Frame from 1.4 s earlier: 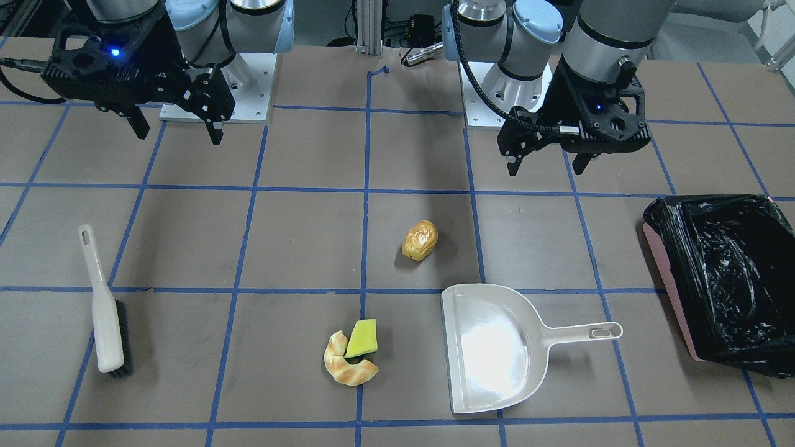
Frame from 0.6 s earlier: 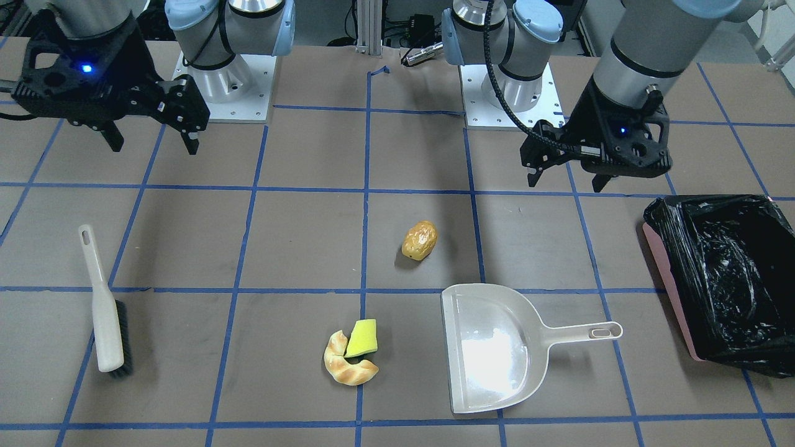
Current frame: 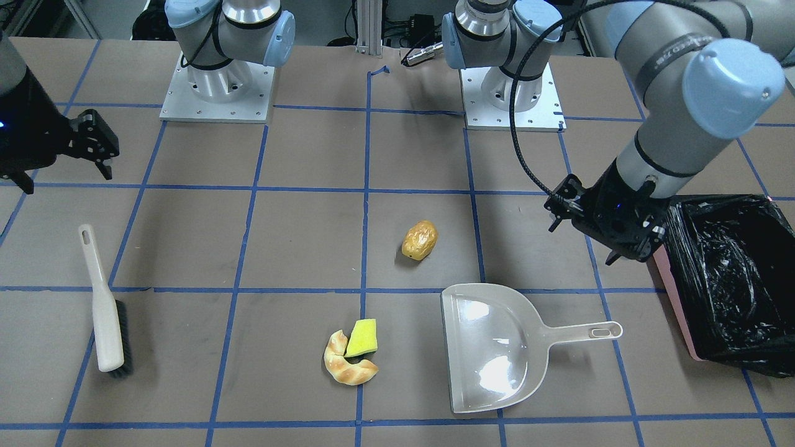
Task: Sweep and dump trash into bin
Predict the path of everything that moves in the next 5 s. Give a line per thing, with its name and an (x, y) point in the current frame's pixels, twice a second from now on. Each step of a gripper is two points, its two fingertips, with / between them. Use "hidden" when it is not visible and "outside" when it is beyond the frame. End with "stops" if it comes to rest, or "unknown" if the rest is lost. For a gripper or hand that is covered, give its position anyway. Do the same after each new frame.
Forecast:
white hand brush with black bristles: (106, 309) (106, 309) (106, 309) (106, 309) (106, 309) (106, 309) (106, 309) (103, 309) (96, 308) (145, 308) (226, 308)
robot's left gripper: (604, 256)/(552, 227) (599, 331)/(562, 286) (593, 363)/(575, 313) (590, 365)/(575, 316) (579, 360)/(564, 312) (578, 358)/(562, 311) (574, 354)/(561, 316) (569, 343)/(564, 326) stops
robot's right gripper: (110, 176)/(37, 188) (83, 213)/(17, 235) (111, 234)/(55, 256) (116, 244)/(64, 265) (118, 250)/(71, 269) (117, 257)/(78, 273) (112, 259)/(81, 271) (105, 261)/(91, 267) (102, 258)/(88, 261) (156, 262)/(142, 263) (241, 257)/(228, 258)

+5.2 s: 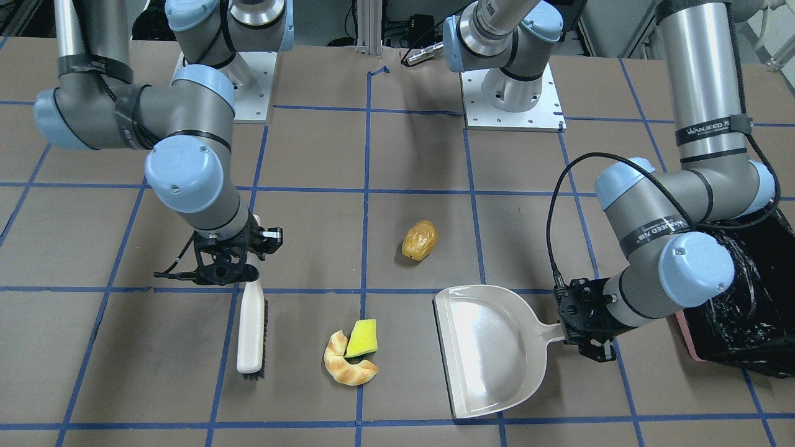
white hand brush with black bristles: (252, 308) (285, 311) (318, 315) (367, 312) (420, 307) (474, 302) (447, 296) (407, 287) (378, 274) (402, 246) (426, 217)
white plastic dustpan: (503, 348) (502, 345) (501, 343) (501, 343) (501, 343) (501, 343) (505, 342) (531, 320) (553, 294) (543, 269) (532, 244)
golden-brown potato: (420, 240) (420, 240) (420, 240) (432, 236) (447, 231) (462, 226) hidden hidden (464, 224) stops
curved croissant: (347, 363) (352, 364) (357, 365) (390, 367) (431, 370) (473, 372) (478, 371) (503, 348) (525, 322) (516, 296) (507, 270)
yellow sponge piece: (363, 338) (366, 337) (369, 337) (406, 335) (453, 333) (500, 330) (505, 331) (531, 313) (552, 291) (542, 265) (532, 240)
robot's left gripper: (565, 340)/(560, 323) (564, 339)/(559, 322) (562, 337)/(558, 321) (562, 337)/(557, 320) (562, 337)/(557, 320) (562, 337)/(557, 320) (567, 338)/(563, 321) (599, 333)/(595, 316) (611, 294)/(608, 279) (599, 253)/(596, 238) (586, 236)/(582, 222)
robot's right gripper: (260, 256)/(246, 257) (304, 259)/(291, 259) (335, 267)/(322, 267) (384, 271)/(372, 271) (441, 271)/(429, 269) (482, 256)/(469, 255) (460, 244)/(447, 243) (412, 237)/(398, 235) (399, 219)/(387, 216) (424, 186)/(412, 183) (443, 168)/(432, 166)

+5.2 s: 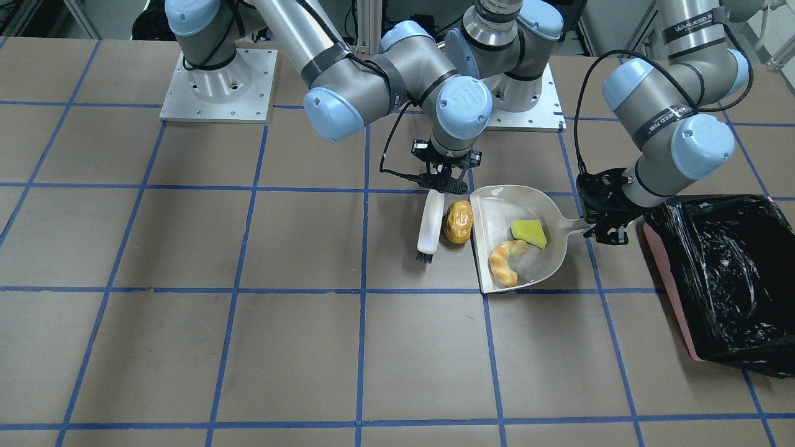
white hand brush with black bristles: (434, 209) (451, 206) (468, 204) (472, 203) (463, 204) (391, 218) (266, 243) (205, 265) (153, 288) (101, 311) (93, 318)
white plastic dustpan: (529, 236) (530, 236) (530, 237) (532, 239) (534, 242) (583, 244) (672, 246) (716, 241) (752, 235) (788, 228) (769, 243)
golden-brown potato: (458, 221) (494, 231) (529, 241) (543, 251) (536, 263) (589, 268) (694, 267) (710, 280) (713, 296) (716, 311) (724, 320)
curved croissant: (504, 262) (504, 262) (504, 263) (506, 265) (509, 270) (565, 274) (665, 276) (688, 281) (699, 286) (711, 291) hidden
yellow sponge piece: (529, 232) (531, 234) (533, 236) (537, 239) (542, 244) (591, 242) (679, 236) (706, 248) (725, 263) (743, 278) (748, 289)
robot's left gripper: (584, 235)/(581, 221) (583, 235)/(580, 221) (583, 236)/(579, 222) (586, 238)/(583, 224) (591, 241)/(588, 227) (626, 245)/(620, 231) (738, 222)/(726, 208) outside outside outside outside
robot's right gripper: (447, 165)/(436, 163) (455, 156)/(444, 154) (479, 163)/(468, 161) (501, 162)/(489, 159) (477, 165)/(466, 162) (413, 172)/(401, 170) (292, 190)/(278, 187) (179, 225)/(164, 223) (131, 247)/(116, 246) (114, 260)/(99, 260) (117, 268)/(103, 268)

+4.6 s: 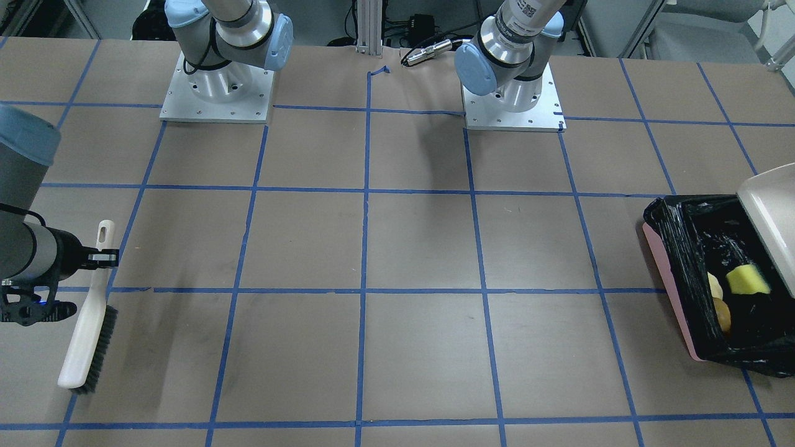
white plastic dustpan: (794, 227) (763, 247) (731, 267) (699, 287) (624, 321) (547, 356) (536, 356) (527, 355) stops
golden-brown potato: (717, 314) (725, 321) (734, 328) (742, 335) stops
yellow sponge piece: (747, 281) (748, 292) (749, 302) (750, 313) stops
robot's left gripper: outside outside outside (793, 286)/(783, 269) (688, 335)/(680, 316) (620, 357)/(614, 338) (594, 362)/(590, 344) (585, 365)/(581, 341) (599, 374)/(585, 324) (582, 335)/(558, 284) (537, 272)/(495, 230)
robot's right gripper: (114, 262)/(99, 262) (118, 269)/(104, 269) (119, 273)/(105, 273) (120, 273)/(106, 273) (122, 273)/(108, 273) (133, 273)/(95, 273) (129, 269)/(79, 269) (103, 241)/(43, 239) (105, 200)/(38, 197) (157, 179)/(89, 176) (174, 161)/(107, 160)

